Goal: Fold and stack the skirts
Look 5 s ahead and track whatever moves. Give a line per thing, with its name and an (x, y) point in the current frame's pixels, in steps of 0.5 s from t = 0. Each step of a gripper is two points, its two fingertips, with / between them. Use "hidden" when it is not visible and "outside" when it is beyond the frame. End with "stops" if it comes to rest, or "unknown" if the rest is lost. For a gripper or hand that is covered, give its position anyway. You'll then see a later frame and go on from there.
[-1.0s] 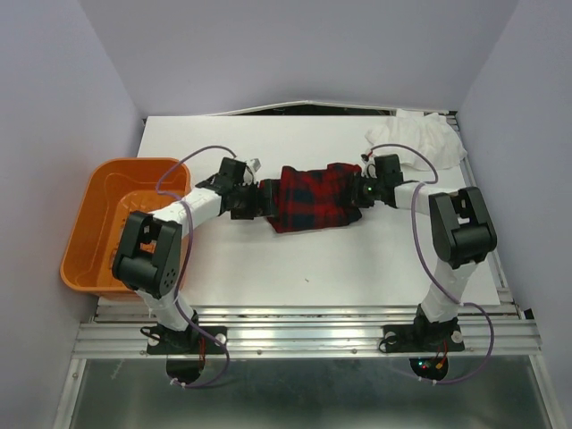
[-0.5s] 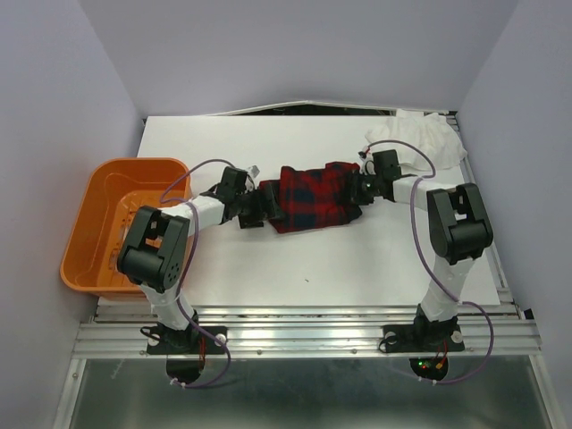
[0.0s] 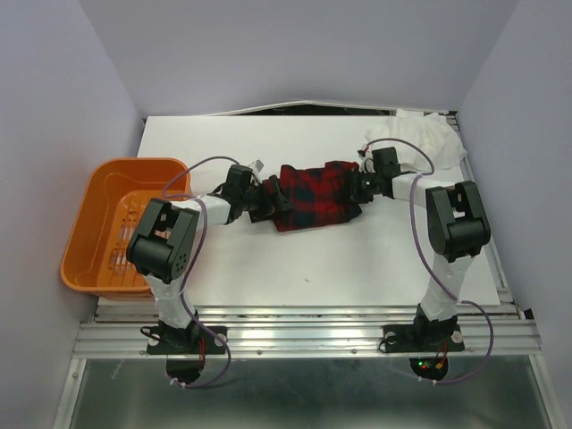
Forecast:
red plaid skirt: (315, 197) (324, 176) (337, 148) (363, 119) (386, 125) (397, 127) (396, 115) (405, 103) (419, 117) (420, 127) (413, 125)
white skirt: (418, 140) (418, 140) (418, 140) (418, 140) (420, 141) (423, 141) (425, 139) (427, 138) (430, 142) (429, 142) (426, 140)
robot's left gripper: (275, 216)/(294, 208) (296, 190)/(296, 190) (310, 163)/(312, 163) (339, 133)/(341, 133) (366, 143)/(368, 143) (358, 145)/(370, 145) (332, 146)/(347, 145) (335, 150)/(349, 151) (333, 152)/(347, 153) (329, 147)/(343, 148) (323, 158)/(338, 162)
robot's right gripper: (342, 200)/(344, 201) (348, 180)/(351, 180) (363, 147)/(366, 147) (393, 116)/(397, 115) (420, 120)/(424, 120) (427, 128)/(430, 128) (426, 119)/(429, 120) (422, 95)/(426, 95) (452, 126)/(456, 127) (447, 146)/(452, 147) (441, 140)/(447, 138)

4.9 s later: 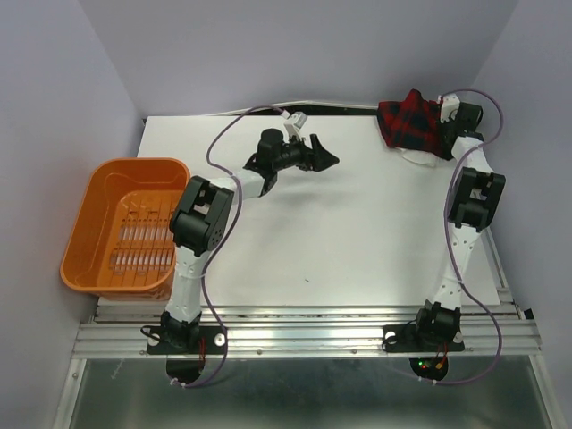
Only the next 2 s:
robot's left gripper: (324, 156)/(339, 160) (319, 160)/(334, 164) (315, 159)/(331, 163) (308, 155)/(324, 159) (267, 132)/(291, 140)
robot's right gripper: (442, 141)/(448, 139) (426, 138)/(446, 131) (429, 120)/(456, 117) (441, 93)/(462, 91) (392, 150)/(414, 153)

